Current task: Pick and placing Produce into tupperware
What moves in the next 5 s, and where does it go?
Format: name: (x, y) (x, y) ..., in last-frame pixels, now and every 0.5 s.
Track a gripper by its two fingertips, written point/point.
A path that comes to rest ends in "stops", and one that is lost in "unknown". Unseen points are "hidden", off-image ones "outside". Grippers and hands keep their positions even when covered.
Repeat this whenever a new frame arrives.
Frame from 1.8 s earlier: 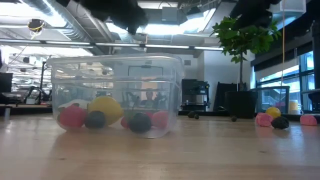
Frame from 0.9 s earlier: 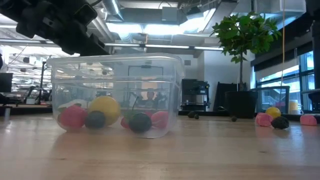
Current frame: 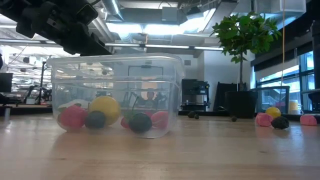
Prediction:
dark purple cherry: hidden hidden hidden hidden (189, 20) (154, 42) (130, 65) (126, 89) (125, 112) (126, 119) (126, 119)
robot's right gripper: outside outside outside outside (259, 64)/(253, 65) (139, 20)/(139, 24) (125, 77)/(127, 77) (125, 77)/(128, 78) (178, 56)/(175, 61) (260, 78)/(263, 78) (279, 113)/(283, 109)

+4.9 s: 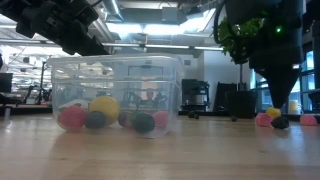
clear plastic container: (116, 94) (116, 94) (116, 94) (116, 94) (116, 94) (118, 94) (125, 95) stops
dark cherry with stem: (137, 118) (137, 118) (137, 118) (137, 118) (137, 118) (138, 118) (143, 118) stops
dark purple cherry: (126, 119) (126, 119) (126, 119) (126, 119) (126, 119) (127, 119) (132, 119) stops
bumpy blackberry: (280, 123) (281, 123) (281, 123) (270, 116) (209, 80) (159, 49) (154, 83) hidden hidden hidden hidden
robot's right gripper: (279, 110)/(282, 106) (278, 127)/(280, 124) (277, 131)/(280, 128) (277, 130)/(279, 129) (200, 75)/(202, 79) (151, 55)/(153, 60) (147, 82)/(149, 85) (146, 81)/(149, 86) (177, 41)/(176, 52) (253, 77)/(252, 75) (252, 77)/(249, 75)

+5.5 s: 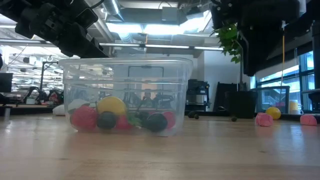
pink raspberry: (264, 120) (264, 120) (264, 120) (264, 120) (264, 120) (263, 119) (232, 89) (175, 29) (154, 28) (150, 74) (144, 92)
robot's right gripper: (250, 77)/(246, 76) (257, 82)/(249, 79) (276, 105)/(265, 100) (274, 124)/(262, 118) (267, 128)/(257, 123) (265, 130)/(260, 128) (243, 113)/(242, 113) (164, 7)/(163, 12) (144, 43)/(144, 47) (145, 80)/(145, 82) (150, 82)/(150, 86)

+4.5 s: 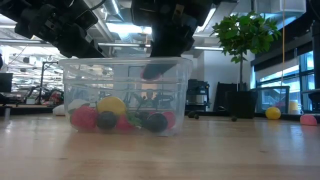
pink raspberry: (150, 74) (144, 92) (137, 111) (136, 114) stops
small dark berry: (234, 119) (234, 119) (234, 119) (234, 119) (234, 119) (234, 119) (234, 119) (234, 119) (208, 93) (167, 61) (156, 76)
robot's right gripper: (145, 80)/(145, 82) (150, 82)/(150, 86) (174, 42)/(168, 54) (216, 41)/(213, 47) (233, 100)/(242, 100) (226, 113)/(235, 112) (230, 126)/(238, 124) (232, 125)/(235, 124) (209, 107)/(210, 108) (152, 39)/(152, 42) (142, 91)/(142, 92)

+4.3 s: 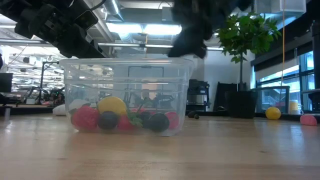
small dark berry: (171, 55) (160, 70) (149, 85) hidden hidden hidden hidden hidden hidden hidden hidden
robot's left gripper: (109, 63)/(104, 59) (109, 63)/(104, 59) (109, 63)/(104, 59) (109, 63)/(104, 59) (109, 63)/(104, 59) (105, 69)/(100, 65) stops
robot's right gripper: (168, 56)/(169, 59) (138, 73)/(139, 74) (141, 91)/(142, 92) (141, 89)/(144, 92) (153, 42)/(153, 48) (180, 63)/(182, 65) (198, 105)/(202, 104) (189, 105)/(195, 104) (189, 106)/(196, 105) (193, 118)/(199, 116) (193, 122)/(198, 120)

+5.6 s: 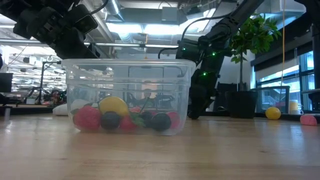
small dark berry: (195, 116) (169, 83) (148, 62) (144, 88) (144, 89) hidden hidden hidden hidden hidden hidden
robot's right gripper: (194, 121)/(196, 121) (175, 98)/(176, 99) (144, 58)/(145, 59) (142, 90)/(143, 91) (141, 88)/(144, 92) (146, 74)/(150, 84) (172, 47)/(173, 54) (175, 66)/(178, 70) (186, 94)/(193, 95) (184, 109)/(192, 109) (184, 110)/(192, 110)

